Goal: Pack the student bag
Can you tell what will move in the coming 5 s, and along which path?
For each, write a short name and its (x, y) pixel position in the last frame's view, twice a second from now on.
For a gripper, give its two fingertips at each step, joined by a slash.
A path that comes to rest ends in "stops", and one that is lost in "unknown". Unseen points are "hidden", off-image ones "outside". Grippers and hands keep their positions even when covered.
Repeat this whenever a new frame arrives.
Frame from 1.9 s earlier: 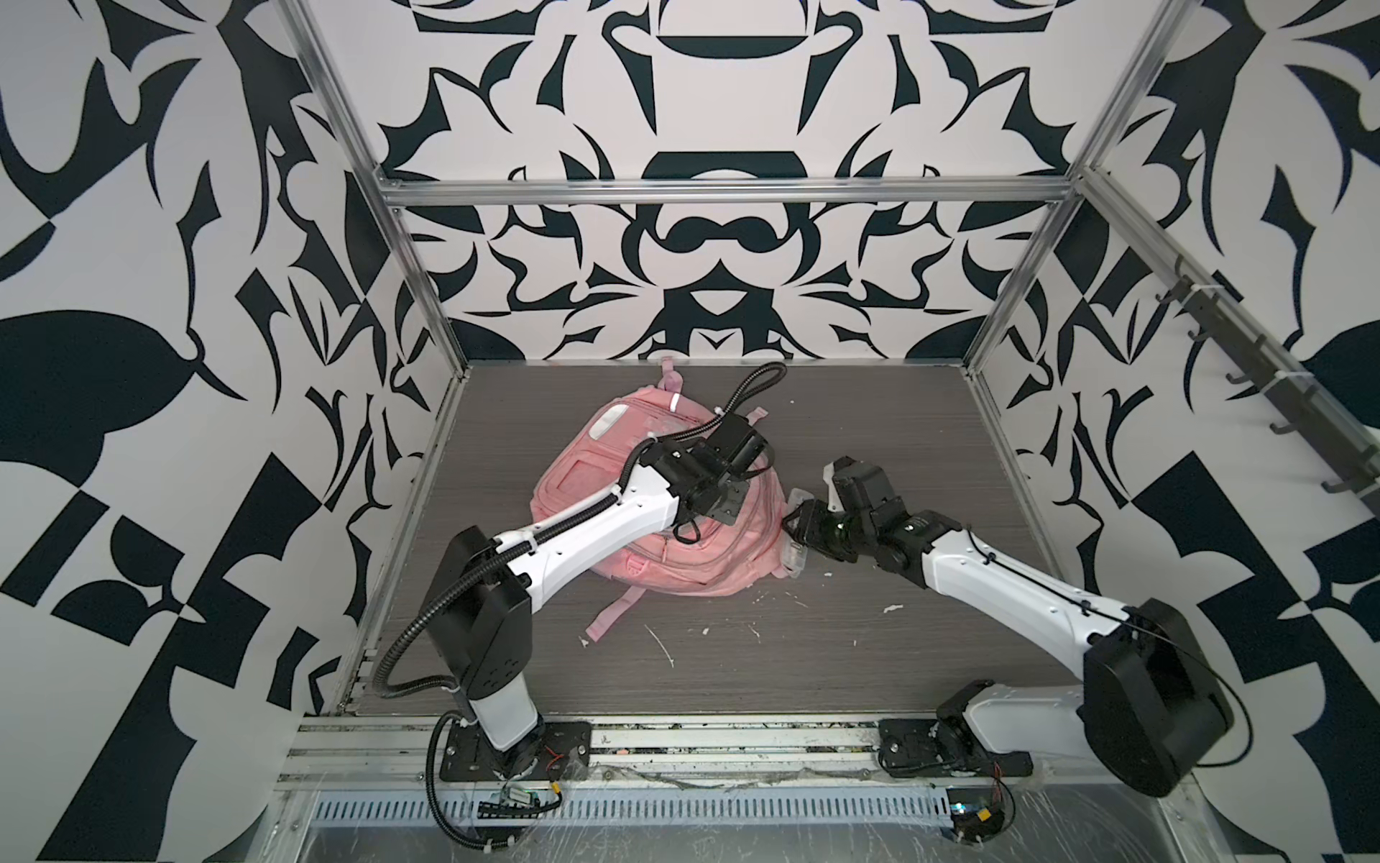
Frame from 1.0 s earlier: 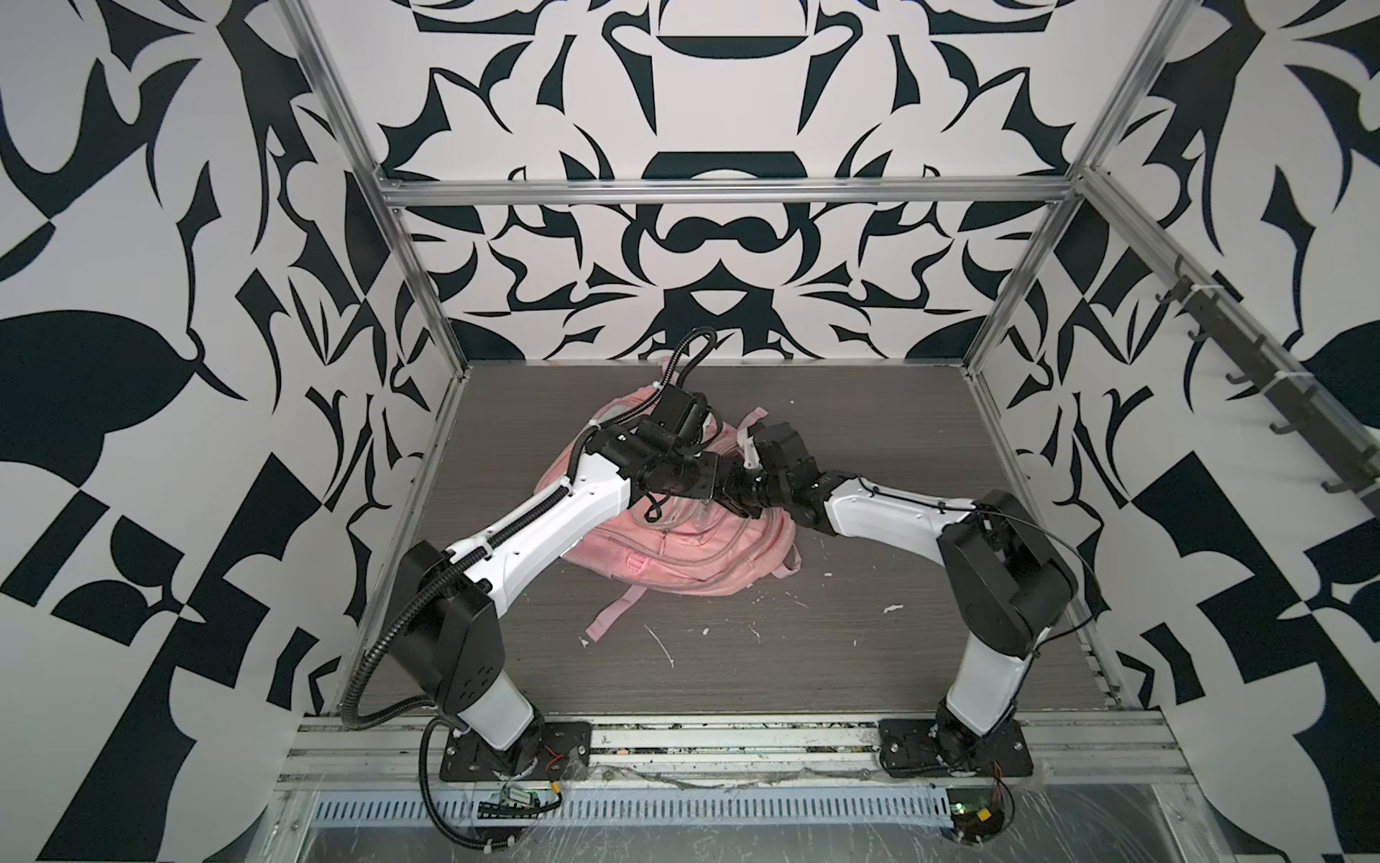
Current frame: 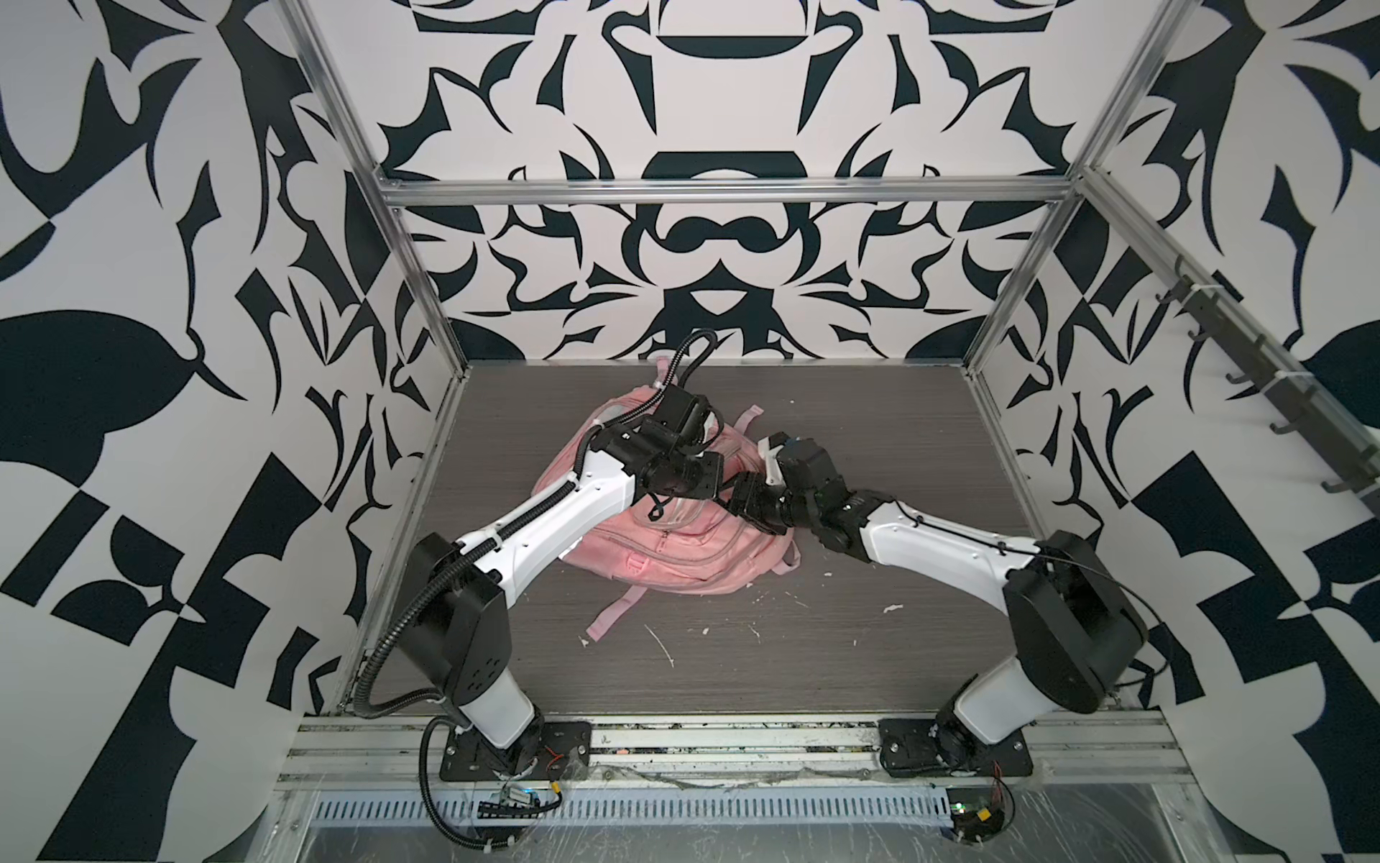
pink backpack: (668, 494) (681, 490) (692, 492) (694, 491) (694, 490) (694, 490) (693, 491) (692, 492) (701, 483) (703, 497) (703, 509)
robot's left gripper: (714, 482)/(715, 482) (757, 481)/(758, 481) (716, 488)/(737, 490) (674, 517)/(696, 513) (676, 525)/(696, 520) (682, 525)/(702, 518) (682, 522)/(684, 521) (674, 518)/(676, 517) (662, 494)/(665, 492) (627, 486)/(645, 474) (640, 529)/(654, 520)
robot's right gripper: (711, 495)/(733, 508) (753, 532)/(779, 538) (726, 552)/(746, 551) (707, 545)/(729, 543) (709, 543)/(719, 542) (713, 548)/(716, 547) (718, 557)/(721, 556) (761, 538)/(763, 538) (730, 549)/(732, 548) (655, 557)/(658, 556) (653, 562)/(655, 561)

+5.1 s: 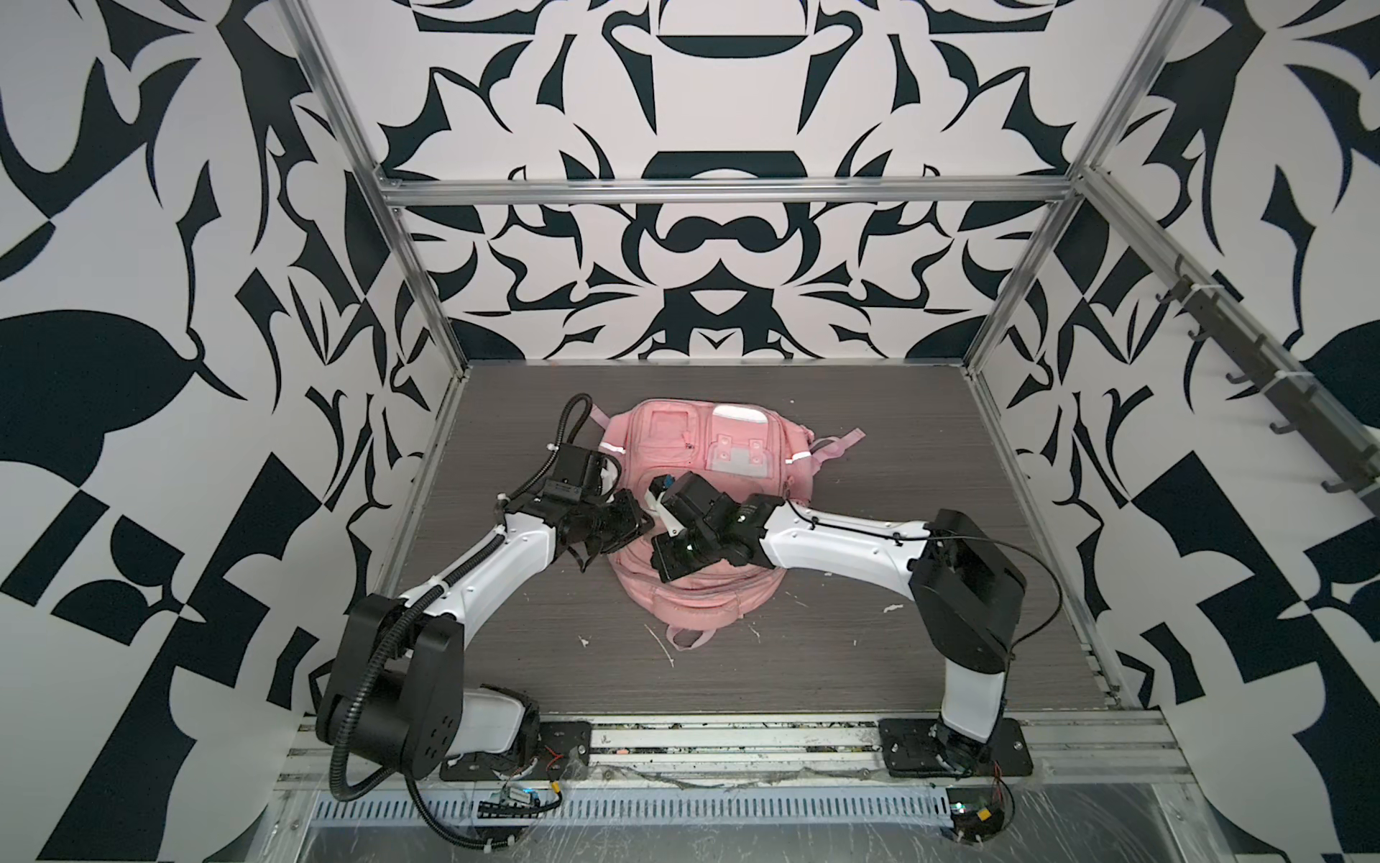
pink backpack: (703, 509) (701, 509) (703, 496) (703, 496) (703, 496) (703, 496) (703, 494) (703, 494) (709, 480) stops
robot's left gripper: (645, 529)/(653, 524) (638, 524)/(640, 522) (631, 498)/(642, 489) (624, 507)/(642, 492) (651, 527)/(656, 523) (654, 523)/(656, 521) (654, 520)/(656, 519) (658, 525)/(661, 523) (677, 508)/(682, 504) (673, 510)/(689, 499) (631, 488)/(675, 469)
robot's right gripper: (653, 562)/(655, 562) (706, 571)/(708, 570) (718, 567)/(720, 566) (667, 563)/(669, 562) (671, 568)/(673, 567) (734, 549)/(736, 549) (740, 539)/(755, 537) (748, 531)/(774, 528) (760, 498)/(787, 498) (772, 498)/(809, 497) (840, 479)/(890, 489)

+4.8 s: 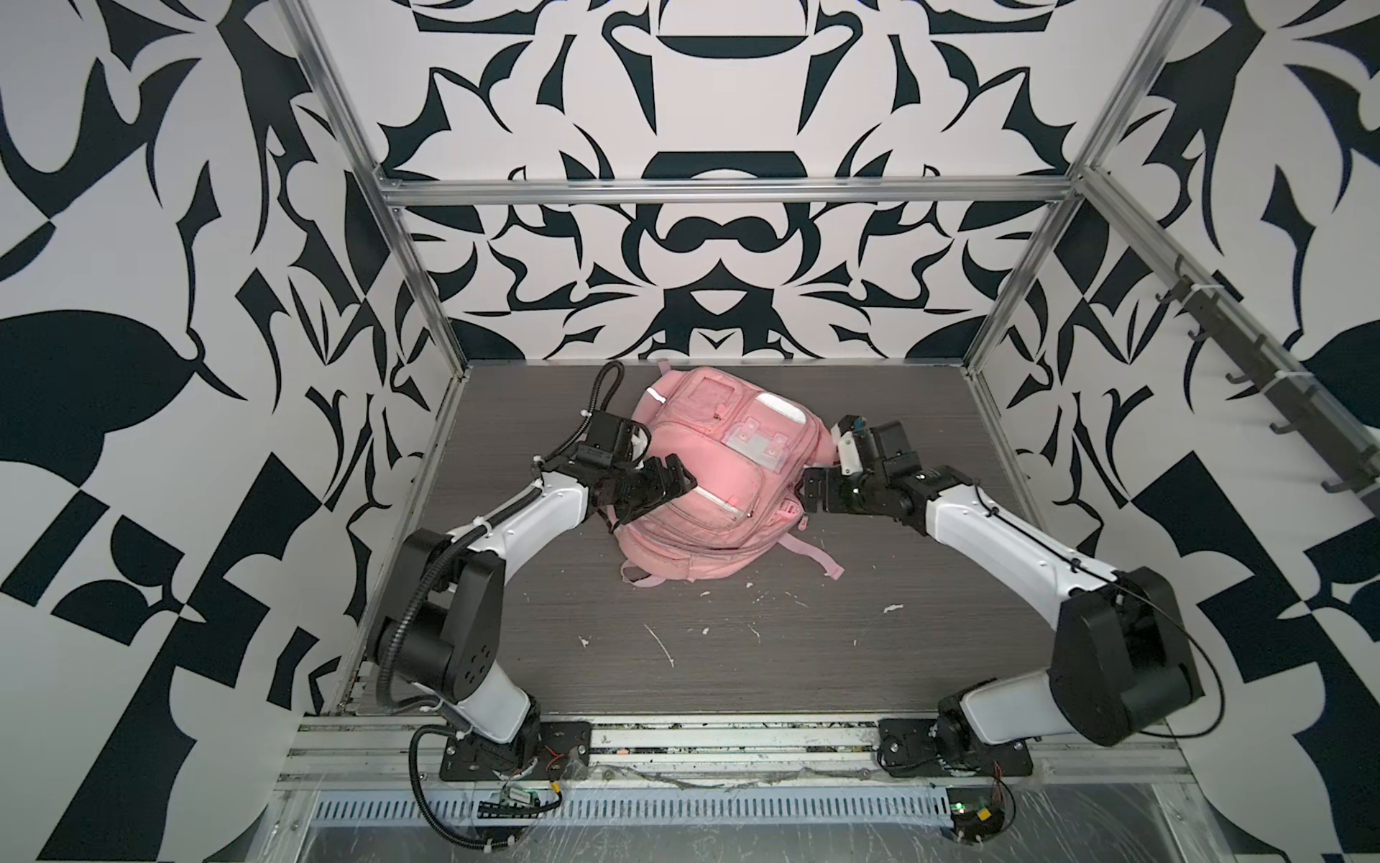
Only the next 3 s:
robot's left gripper: (656, 503)/(695, 483) (544, 485)/(595, 463) (517, 507)/(570, 498) (526, 496)/(576, 493) stops
robot's right gripper: (799, 490)/(847, 493) (883, 490)/(938, 505) (877, 494)/(932, 497) (866, 509)/(918, 508) (866, 497)/(919, 496) stops

